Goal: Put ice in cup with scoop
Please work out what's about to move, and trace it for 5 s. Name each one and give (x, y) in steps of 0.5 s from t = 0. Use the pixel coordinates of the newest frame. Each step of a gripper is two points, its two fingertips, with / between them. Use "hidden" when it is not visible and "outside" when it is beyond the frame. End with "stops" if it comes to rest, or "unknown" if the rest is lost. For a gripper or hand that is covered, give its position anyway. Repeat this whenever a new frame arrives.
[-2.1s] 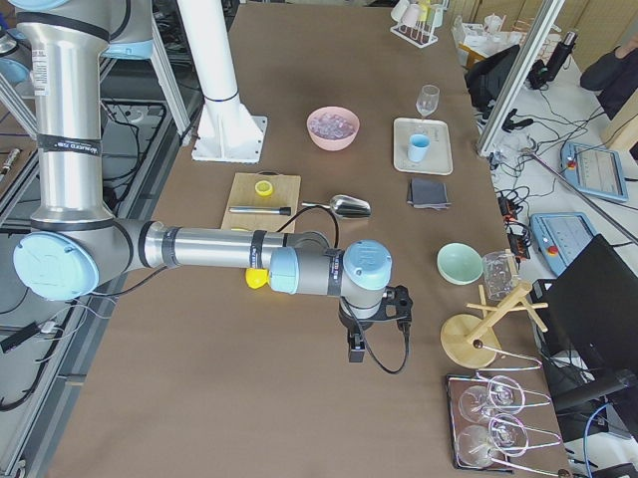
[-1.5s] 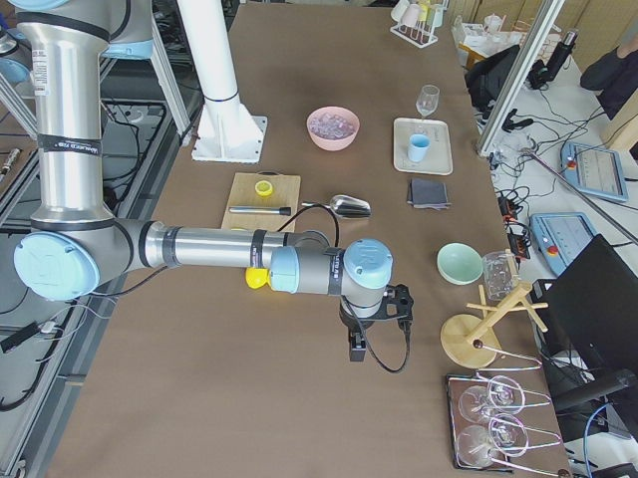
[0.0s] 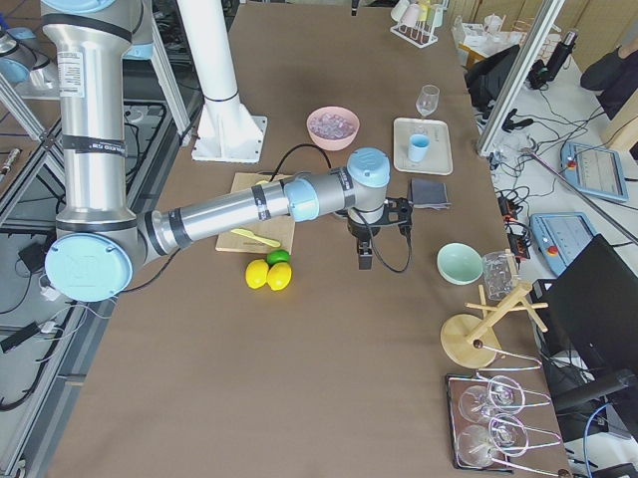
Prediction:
metal scoop: (345, 206) (345, 206) (345, 206) (345, 206) (345, 206) (344, 206) (346, 203) (352, 198) (364, 194) (372, 188) (369, 181)
robot's left gripper: (356, 7)/(354, 16) (358, 10)/(355, 18) (361, 23)/(354, 30) (364, 44)/(351, 49) (361, 60)/(345, 65) (354, 72)/(336, 79) (342, 86)/(323, 90) (345, 91)/(325, 92) (349, 96)/(329, 97) (346, 101)/(326, 101) (347, 101)/(327, 101)
robot's right gripper: (360, 238)/(363, 267) (344, 203)/(344, 228) (328, 190)/(326, 211) (318, 190)/(317, 209) (314, 199)/(314, 217) (313, 204)/(312, 214) (311, 204)/(311, 208) (321, 201)/(321, 205) (342, 205)/(344, 209) (340, 202)/(343, 205) (341, 192)/(346, 195)

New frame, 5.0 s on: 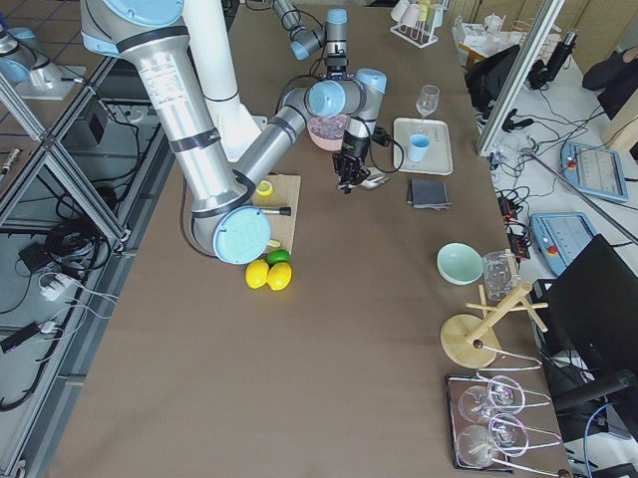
metal scoop: (369, 180) (359, 166) (349, 151) (337, 138) (324, 125) (317, 119) (318, 119) (319, 119) (319, 122) (318, 127) (318, 132)
robot's left gripper: (347, 102)/(327, 102) (352, 109)/(332, 110) (352, 114)/(331, 114) (347, 115)/(327, 115) (345, 116)/(324, 115) (345, 116)/(325, 115) (345, 116)/(325, 115) (344, 117)/(324, 117) stops
robot's right gripper: (342, 190)/(346, 194) (343, 175)/(349, 178) (331, 157)/(336, 159) (315, 140)/(320, 143) (302, 123)/(307, 125) (294, 113)/(299, 115) (295, 108)/(299, 110) (298, 111)/(302, 112) (298, 117)/(302, 118) (297, 126)/(302, 128) (296, 134)/(301, 136)

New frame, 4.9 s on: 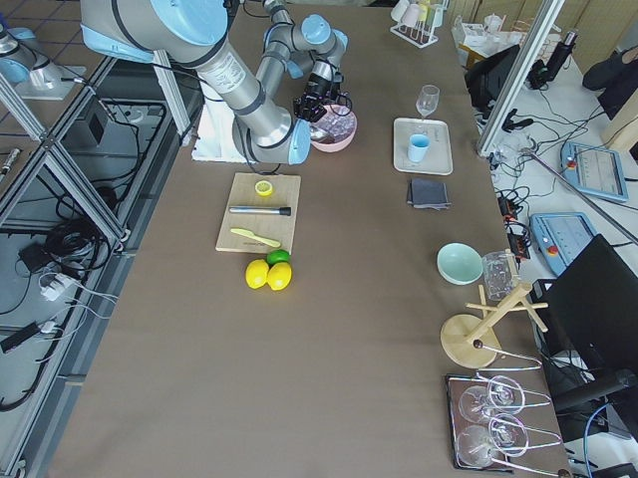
metal scoop: (318, 131) (319, 134) (319, 135) (320, 134) (321, 133) (322, 133) (323, 132) (324, 130) (325, 127) (329, 122) (333, 117)
robot's left gripper: (342, 119)/(322, 120) (343, 119)/(322, 120) (343, 119)/(322, 119) (342, 118)/(322, 119) (343, 118)/(322, 119) (344, 117)/(324, 118) (349, 114)/(329, 116) (356, 108)/(335, 110) stops
robot's right gripper: (297, 133)/(301, 134) (296, 141)/(301, 143) (298, 145)/(302, 147) (297, 144)/(301, 146) (297, 143)/(302, 145) (299, 145)/(303, 147) (301, 147)/(305, 149) (301, 145)/(305, 147) (303, 142)/(307, 144) (306, 141)/(310, 143) (308, 138)/(312, 141)

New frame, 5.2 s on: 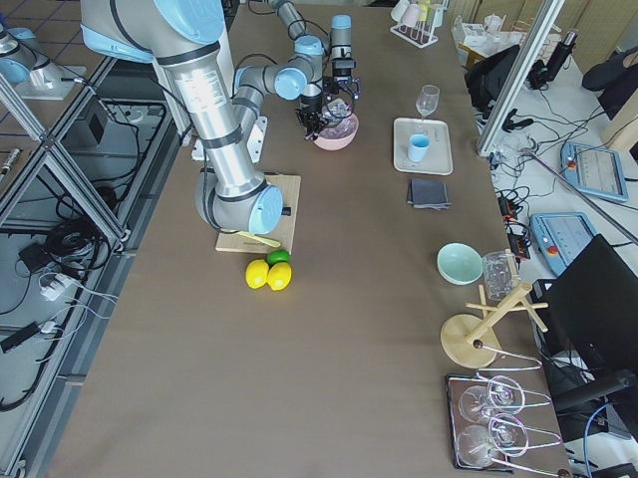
metal scoop: (334, 116) (346, 120) (365, 127) (387, 134) (398, 136) (400, 134) stops
robot's right gripper: (310, 137)/(315, 139) (319, 138)/(322, 141) (337, 148)/(340, 151) (356, 152)/(359, 156) (368, 147)/(371, 150) (373, 140)/(376, 143) (373, 136)/(376, 139) (373, 135)/(376, 138) (377, 135)/(380, 137) (376, 130)/(380, 133) (374, 127)/(377, 130)

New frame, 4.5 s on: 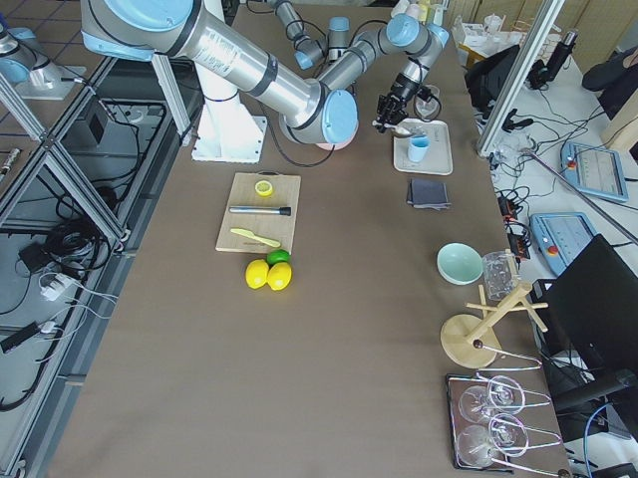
metal scoop: (402, 130) (400, 129) (398, 128) (397, 127) (396, 127) (394, 144) (393, 161) (378, 175) (361, 190) (350, 200) (344, 206)
robot's left gripper: (348, 108)/(328, 108) (348, 108)/(328, 108) (349, 108)/(328, 108) (349, 108)/(328, 108) (349, 108)/(328, 108) (356, 93)/(337, 94) (366, 62)/(349, 67) (369, 33)/(356, 42) (364, 13)/(355, 21) (355, 2)/(351, 8) outside/(346, 4)
robot's right gripper: (376, 130)/(380, 133) (374, 127)/(377, 130) (374, 125)/(377, 128) (373, 125)/(377, 128) (373, 129)/(377, 132) (372, 145)/(376, 148) (358, 167)/(361, 171) (340, 181)/(341, 186) (321, 190)/(320, 195) (310, 198)/(309, 203) (307, 204)/(306, 208)

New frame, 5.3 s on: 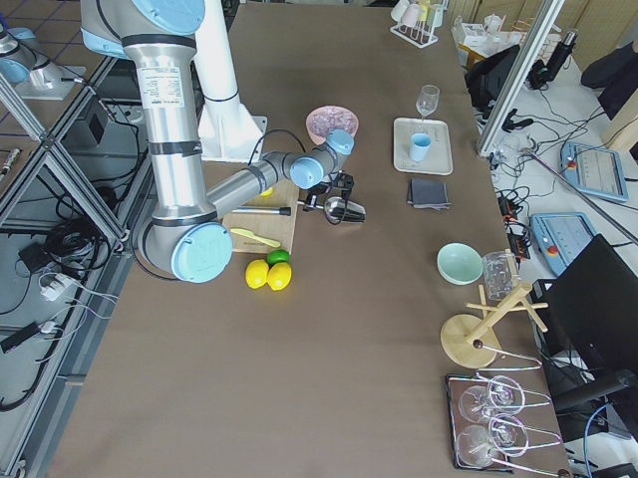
robot's right gripper: (306, 205)/(305, 210) (307, 201)/(305, 210) (310, 190)/(307, 210) (329, 195)/(325, 216) (344, 229)/(345, 255) (344, 291)/(349, 324) (335, 321)/(339, 357) (332, 323)/(334, 360) stops

